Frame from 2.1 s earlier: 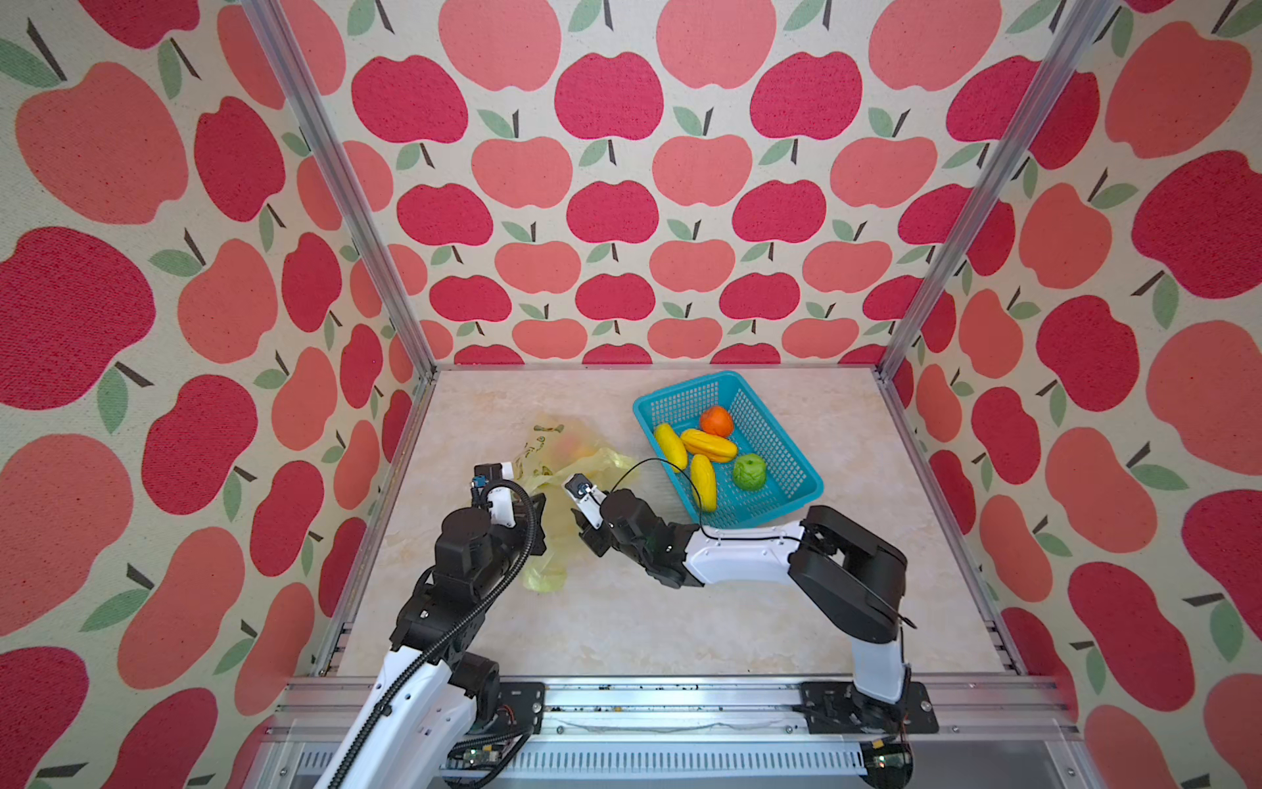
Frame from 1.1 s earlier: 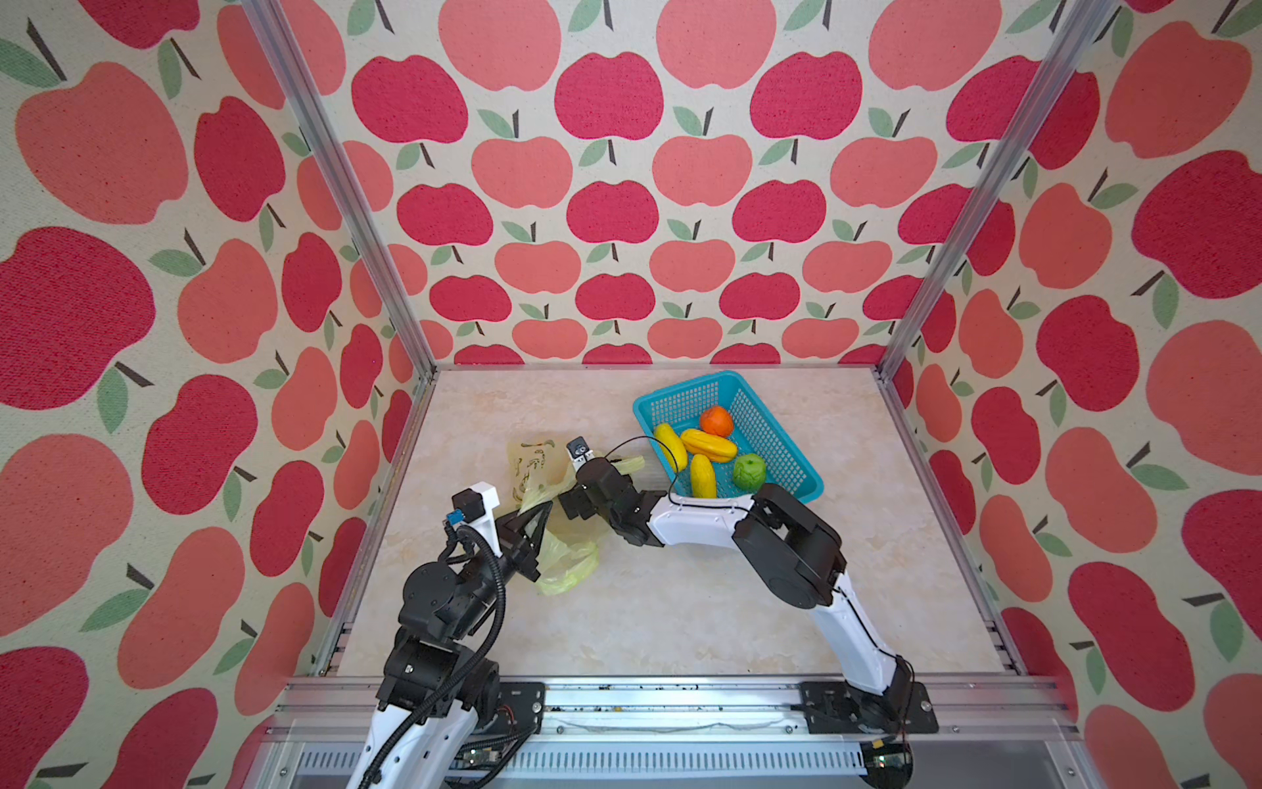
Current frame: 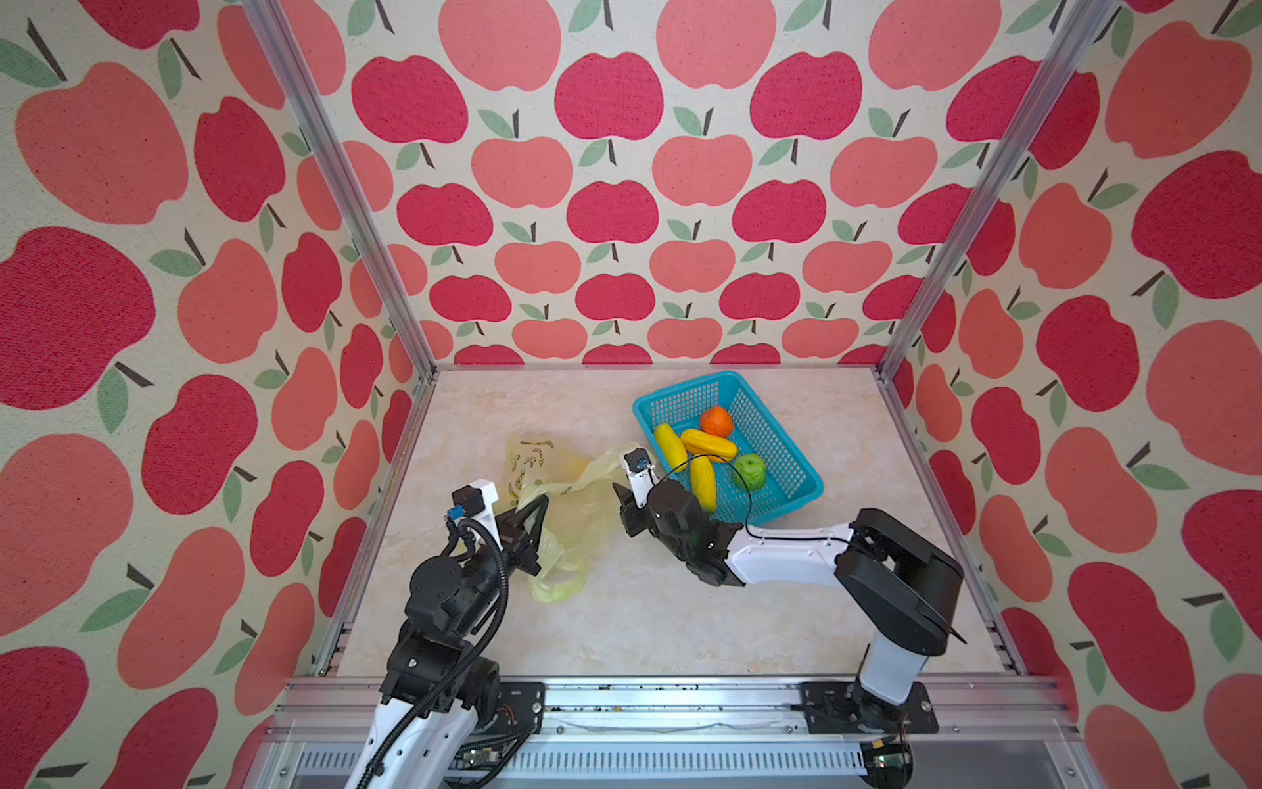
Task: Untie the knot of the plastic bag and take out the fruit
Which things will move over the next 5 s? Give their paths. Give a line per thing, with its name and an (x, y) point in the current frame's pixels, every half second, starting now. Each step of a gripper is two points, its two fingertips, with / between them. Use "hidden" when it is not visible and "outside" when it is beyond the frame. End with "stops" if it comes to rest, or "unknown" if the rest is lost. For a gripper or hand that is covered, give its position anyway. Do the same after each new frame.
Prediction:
yellow-green plastic bag: (562, 513) (564, 513) (568, 512) (596, 513) (610, 520) stops
yellow-orange peach: hidden hidden hidden (620, 491) (648, 512) (643, 519) hidden (641, 517) hidden hidden hidden
yellow lemon: hidden hidden hidden (583, 501) (612, 511) stops
robot's right gripper: (613, 486)/(628, 477) (623, 472)/(666, 452) (657, 445)/(681, 436) (700, 454)/(701, 454) (700, 497)/(730, 482) (689, 522)/(725, 485) (603, 555)/(611, 539) (619, 529)/(630, 516) (624, 538)/(656, 507) (632, 527)/(650, 509) (619, 535)/(638, 510)

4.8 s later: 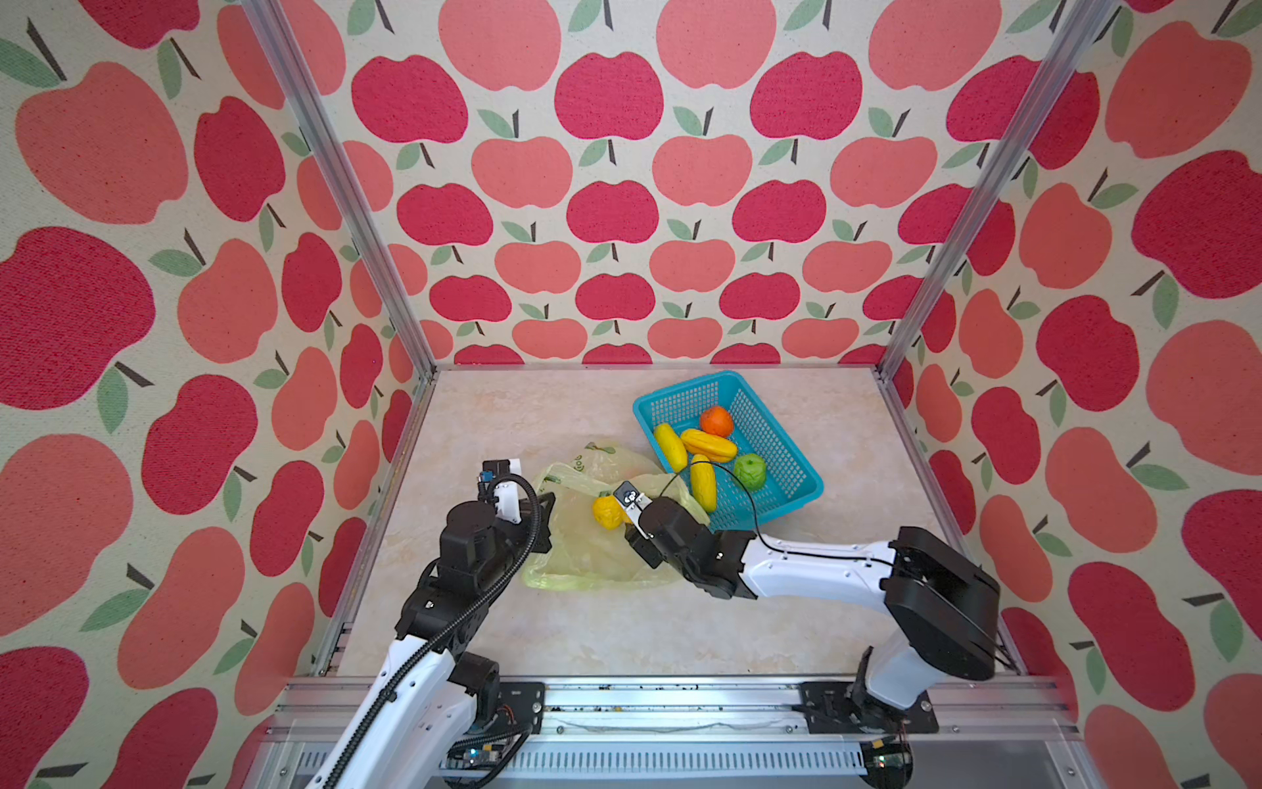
yellow-orange peach: hidden (702, 501) (765, 474) (751, 469) hidden hidden hidden (749, 501) stops
robot's right gripper: (628, 525)/(648, 504) (656, 527)/(677, 501) (761, 470)/(790, 465) (738, 472)/(763, 471) (711, 480)/(735, 477) (708, 483)/(739, 480) (722, 477)/(755, 470) (693, 501)/(711, 486) (621, 530)/(628, 520) (647, 526)/(669, 498) (596, 566)/(600, 555)

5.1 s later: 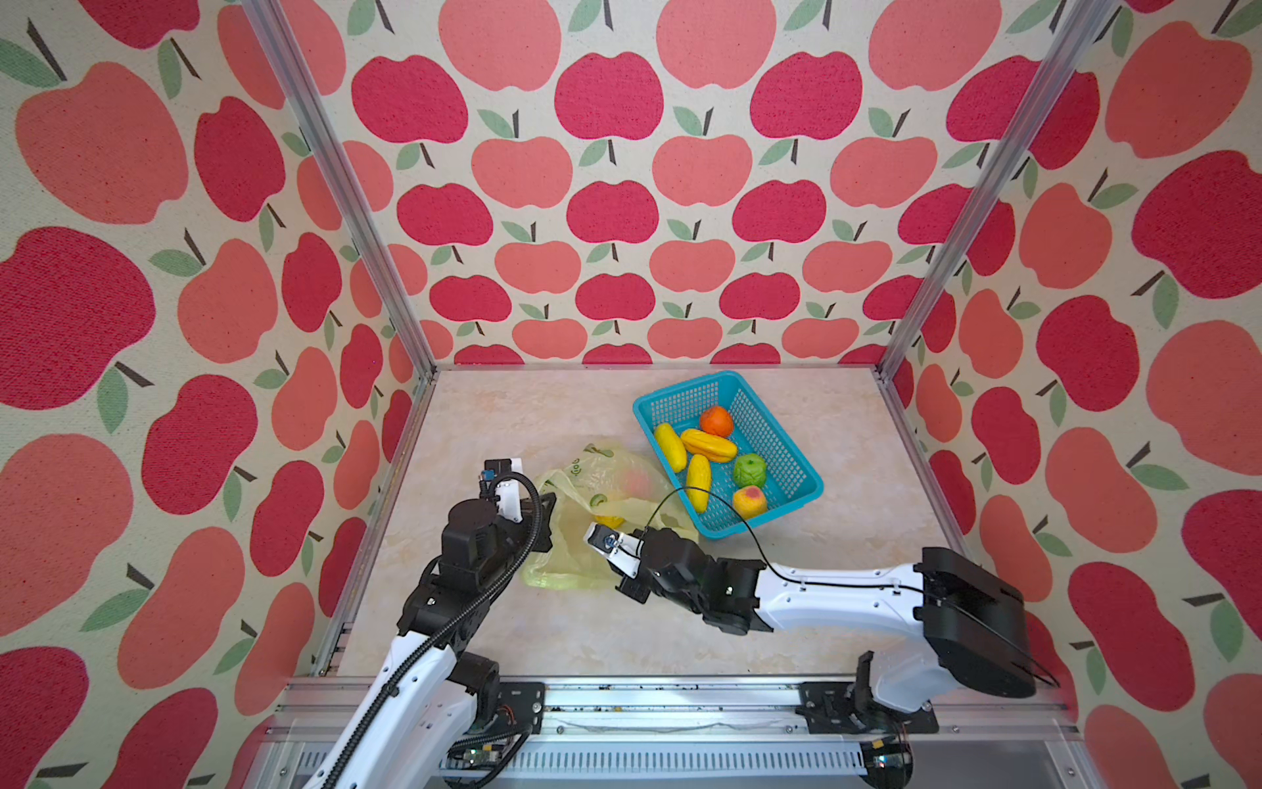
yellow lemon: (609, 515) (608, 511) (606, 499) (605, 487) (614, 491) (670, 485) (782, 449) (781, 456) (769, 458) hidden hidden
robot's right gripper: (601, 551)/(606, 542) (603, 536)/(633, 502) (595, 514)/(630, 485) (606, 505)/(627, 488) (608, 516)/(629, 495) (656, 493)/(679, 470) (777, 444)/(806, 446) (765, 472)/(790, 480) (760, 467)/(785, 475) stops

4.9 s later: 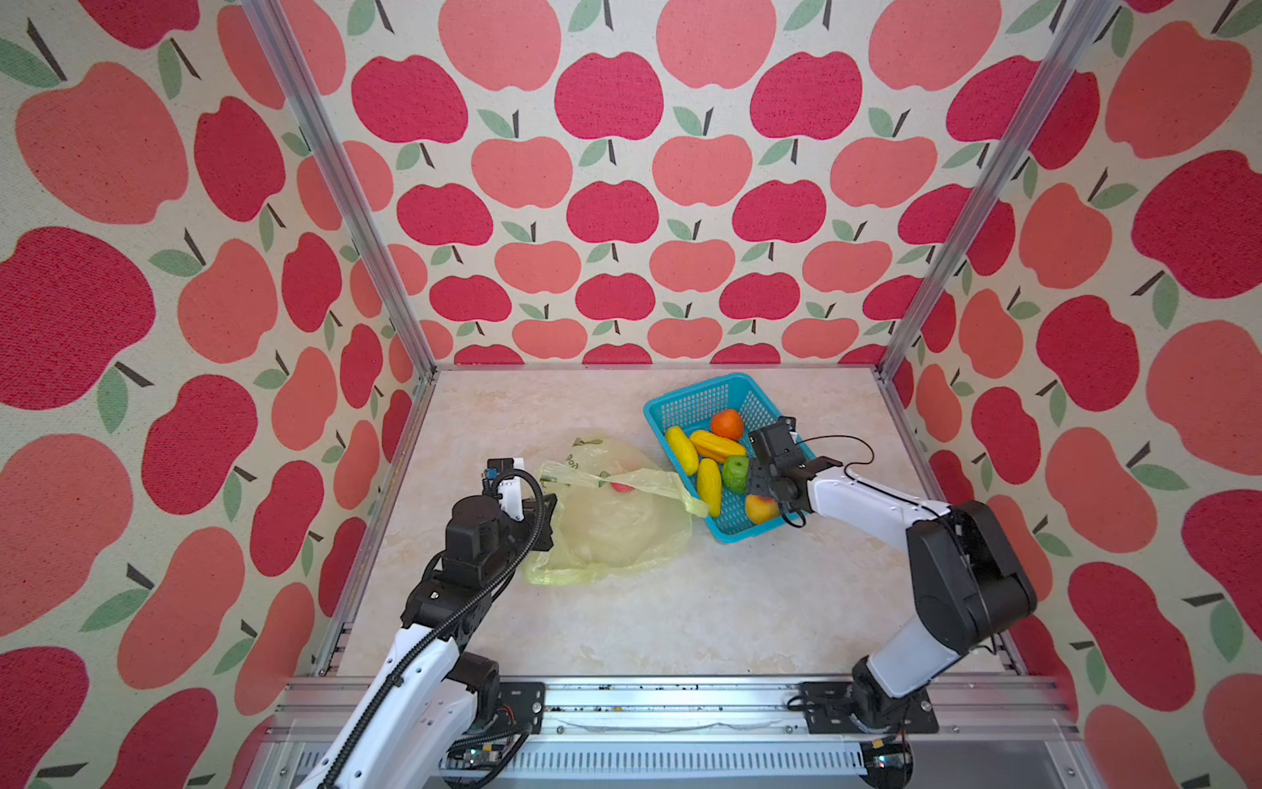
yellow-green plastic bag: (611, 511) (610, 511) (609, 511) (609, 511) (605, 507) (594, 497) (582, 490) (586, 492) stops
robot's right gripper: (757, 475)/(792, 480) (732, 457)/(782, 452) (613, 525)/(634, 499) (613, 510)/(630, 493) (613, 487)/(653, 461) (586, 474)/(625, 452) (567, 452)/(602, 439) (602, 467)/(617, 462) (621, 465)/(638, 460) (609, 467)/(653, 457) (583, 455)/(625, 447)

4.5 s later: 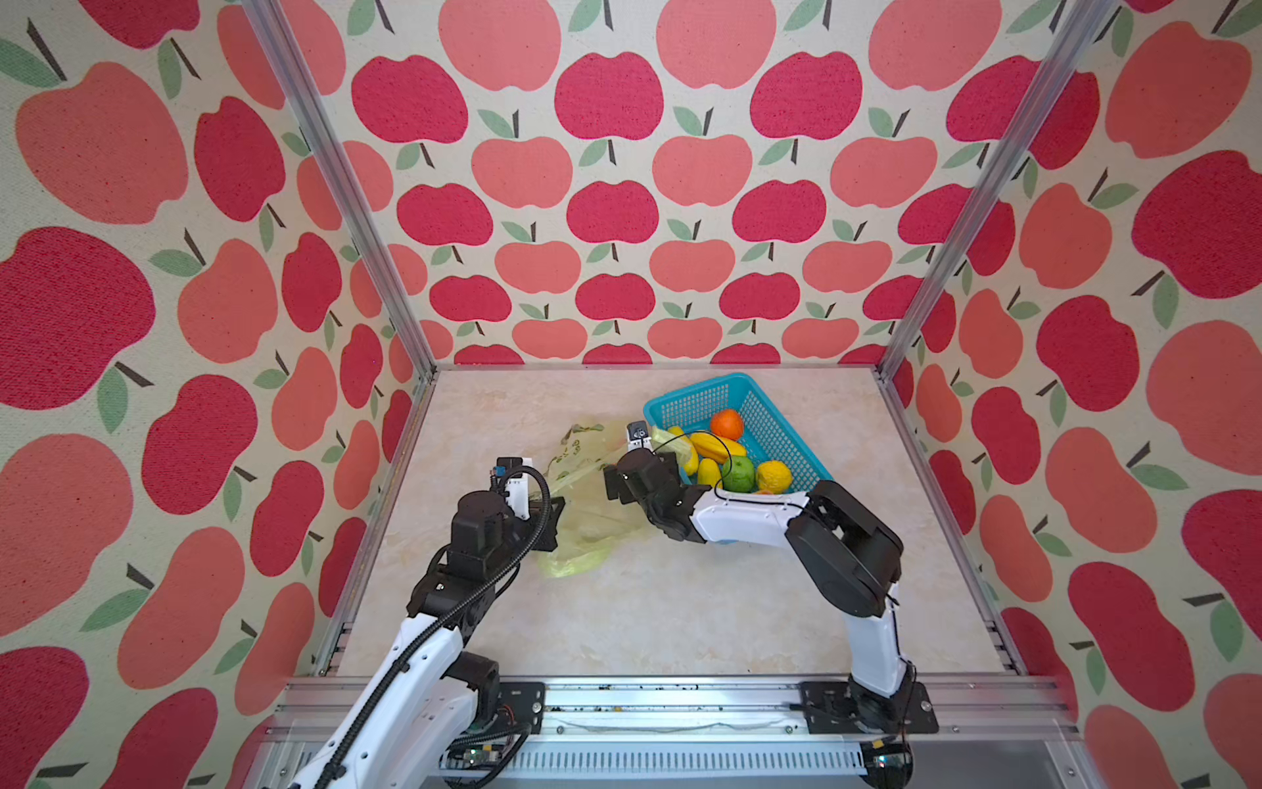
yellow-green plastic bag: (592, 495) (593, 498) (594, 502) (596, 505) (597, 498) (599, 492) (594, 482) (589, 477) stops
red apple: hidden hidden hidden hidden hidden (609, 489) (632, 484) (698, 469) (750, 462) (742, 486) (735, 510)
robot's left gripper: (562, 501)/(563, 501) (565, 502)/(566, 502) (576, 489)/(577, 489) (603, 466)/(604, 466) (601, 472)/(602, 472) (590, 485)/(591, 485) (571, 487)/(572, 487) (564, 487)/(565, 487) (564, 487)/(565, 487) (566, 490)/(567, 490) (582, 499)/(583, 499)
robot's right gripper: (609, 467)/(653, 456) (583, 455)/(625, 447) (572, 484)/(615, 469) (576, 477)/(623, 463) (587, 494)/(627, 482) (601, 492)/(625, 484) (591, 501)/(616, 486) (664, 458)/(692, 445) (730, 465)/(757, 467) (715, 483)/(748, 485) (741, 467)/(788, 472)

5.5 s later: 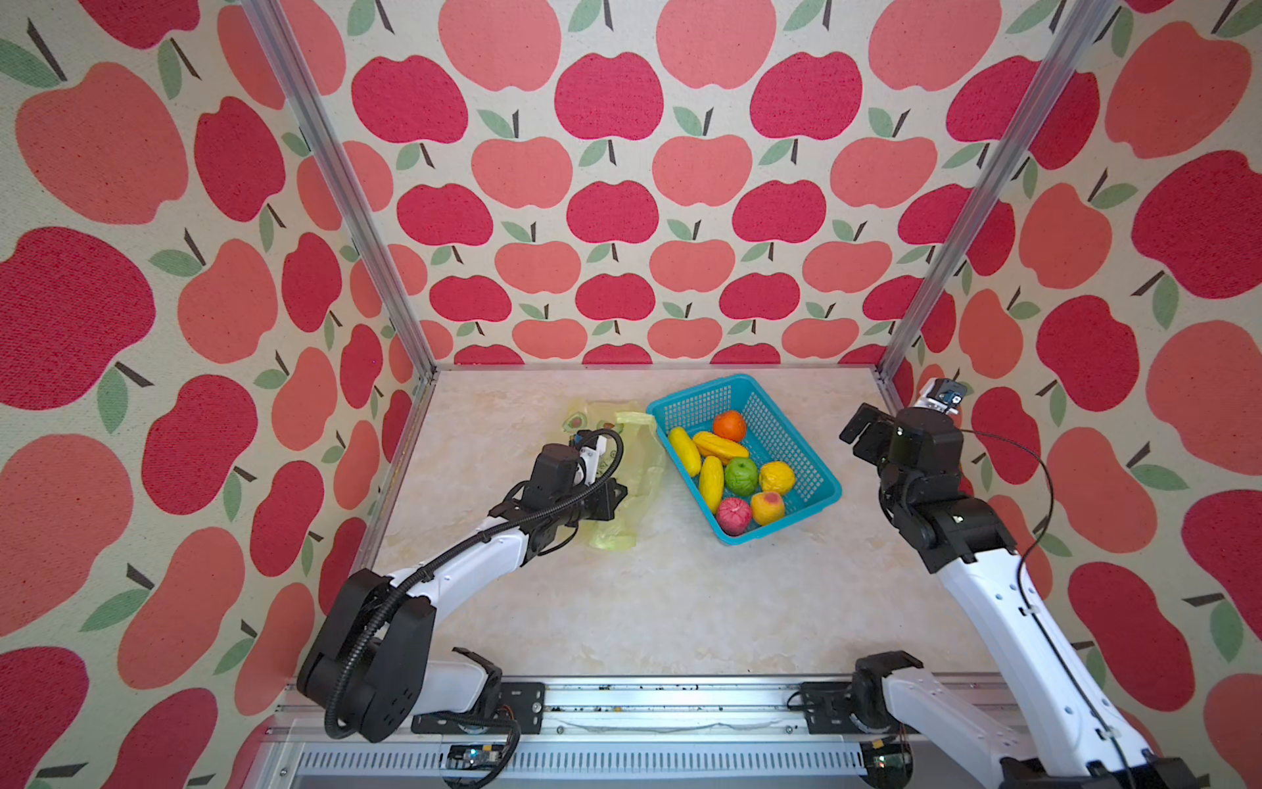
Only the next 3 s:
yellow-green plastic bag: (609, 469) (593, 438) (584, 444) stops
yellow-orange peach: (767, 507) (767, 507) (767, 507) (752, 504) (734, 502) stops
yellow lemon: (777, 477) (777, 477) (777, 477) (765, 476) (750, 475) stops
red apple: (734, 515) (734, 515) (734, 515) (718, 511) (698, 507) stops
green apple: (741, 475) (741, 475) (741, 475) (730, 473) (717, 469) stops
oblong yellow fruit: (712, 483) (712, 483) (712, 483) (700, 479) (685, 473) stops
robot's left gripper: (624, 489)/(625, 489) (598, 456)/(630, 455) (511, 420)/(561, 419) (459, 470)/(504, 449) (431, 490)/(477, 468) (457, 477)/(505, 468) (458, 481)/(505, 472)
robot's right gripper: (863, 407)/(920, 434) (887, 474)/(944, 499) (888, 475)/(943, 498) (849, 476)/(901, 490) (813, 473)/(861, 475) stops

